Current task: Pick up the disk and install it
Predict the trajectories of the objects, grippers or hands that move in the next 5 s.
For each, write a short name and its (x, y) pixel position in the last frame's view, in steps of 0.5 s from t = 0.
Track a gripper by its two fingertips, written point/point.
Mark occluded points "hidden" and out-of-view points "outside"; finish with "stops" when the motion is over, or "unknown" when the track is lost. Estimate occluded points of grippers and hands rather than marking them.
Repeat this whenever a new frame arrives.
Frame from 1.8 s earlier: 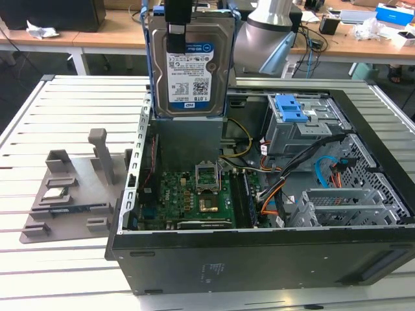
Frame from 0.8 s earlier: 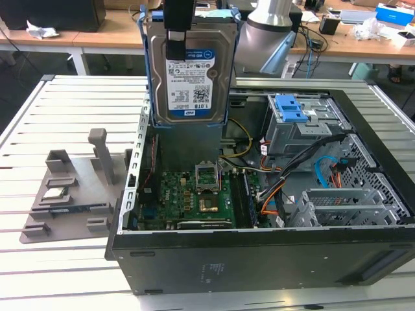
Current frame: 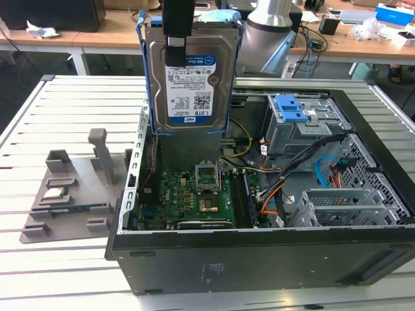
hard disk in blue caddy: (189, 78) (189, 81) (190, 86) (190, 90) (191, 95) (191, 98) (190, 105) (190, 111) (191, 117) (192, 121) (196, 121)
black two-finger gripper: (175, 65)/(176, 56) (175, 68)/(176, 59) (175, 73)/(176, 63) (175, 77)/(176, 67) (175, 82)/(176, 72) (175, 87)/(176, 76) (175, 94)/(175, 83) (174, 100)/(175, 89) (174, 107)/(174, 95) (175, 112)/(176, 100) (179, 112)/(180, 100)

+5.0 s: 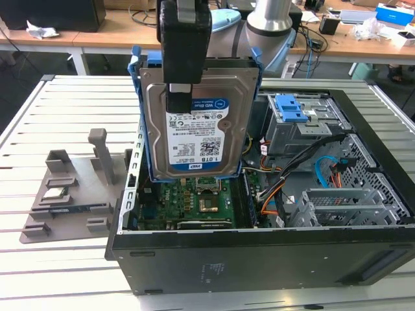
hard disk in blue caddy: (196, 121) (208, 121) (220, 120) (232, 120) (242, 120) (250, 120) (263, 120) (279, 120) (296, 120) (308, 120) (321, 120)
black two-finger gripper: (179, 112)/(180, 100) (193, 112)/(193, 100) (206, 112)/(206, 100) (219, 112)/(219, 100) (230, 112)/(229, 100) (239, 112)/(237, 100) (254, 112)/(251, 100) (272, 112)/(268, 100) (291, 112)/(287, 100) (304, 112)/(300, 100) (320, 112)/(314, 100)

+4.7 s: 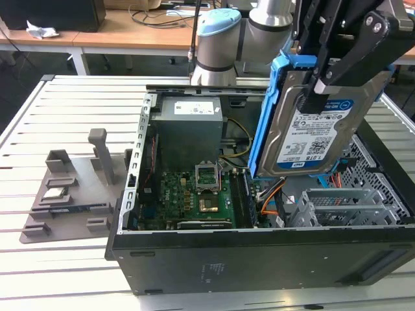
hard disk in blue caddy: (313, 120) (327, 120) (341, 120) (354, 120) (368, 120) (379, 120) (390, 120) (401, 120) (410, 120) (414, 121) (414, 122)
black two-finger gripper: (310, 112)/(305, 100) (326, 112)/(320, 100) (342, 112)/(335, 100) (358, 113)/(350, 100) (374, 113)/(365, 100) (385, 113)/(377, 100) (398, 113)/(389, 100) (409, 113)/(401, 100) (414, 113)/(412, 100) outside outside

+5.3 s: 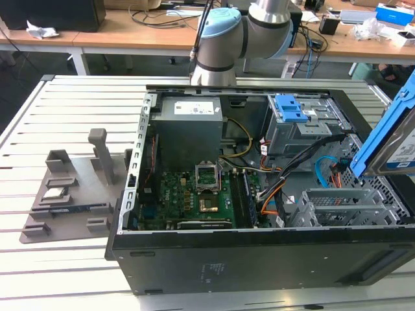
hard disk in blue caddy: (414, 122) (414, 125) (414, 128) (414, 130) (414, 131) (413, 131) (409, 132) (405, 132) (398, 132) (393, 132) (388, 133)
black two-finger gripper: outside outside outside outside outside (414, 126)/(413, 114) (414, 126)/(408, 114) (412, 127)/(402, 115) (405, 127)/(395, 115) (399, 127)/(390, 115) (394, 128)/(385, 115)

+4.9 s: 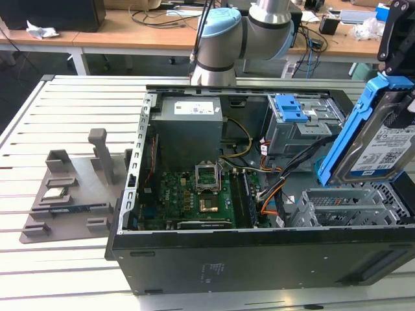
hard disk in blue caddy: (388, 132) (385, 135) (382, 137) (379, 140) (376, 143) (375, 144) (374, 146) (372, 149) (369, 155) (366, 160) (364, 166)
black two-finger gripper: (395, 127)/(386, 115) (392, 130)/(383, 118) (388, 133)/(380, 121) (385, 137)/(377, 124) (381, 140)/(373, 128) (380, 141)/(372, 129) (379, 143)/(371, 131) (377, 147)/(369, 135) (374, 153)/(366, 141) (372, 159)/(364, 147) (369, 166)/(361, 153)

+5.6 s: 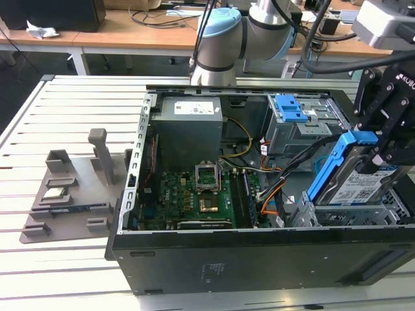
hard disk in blue caddy: (361, 173) (358, 178) (354, 183) (339, 207) (333, 216) stops
black two-finger gripper: (364, 173)/(357, 161) (361, 178)/(354, 166) (357, 184)/(350, 172) (354, 189)/(344, 170) (351, 188)/(343, 172) (348, 183)/(346, 178) (349, 183)/(346, 178) (352, 181)/(349, 177) (358, 178)/(355, 173) (362, 175)/(359, 170) (363, 172)/(361, 167)

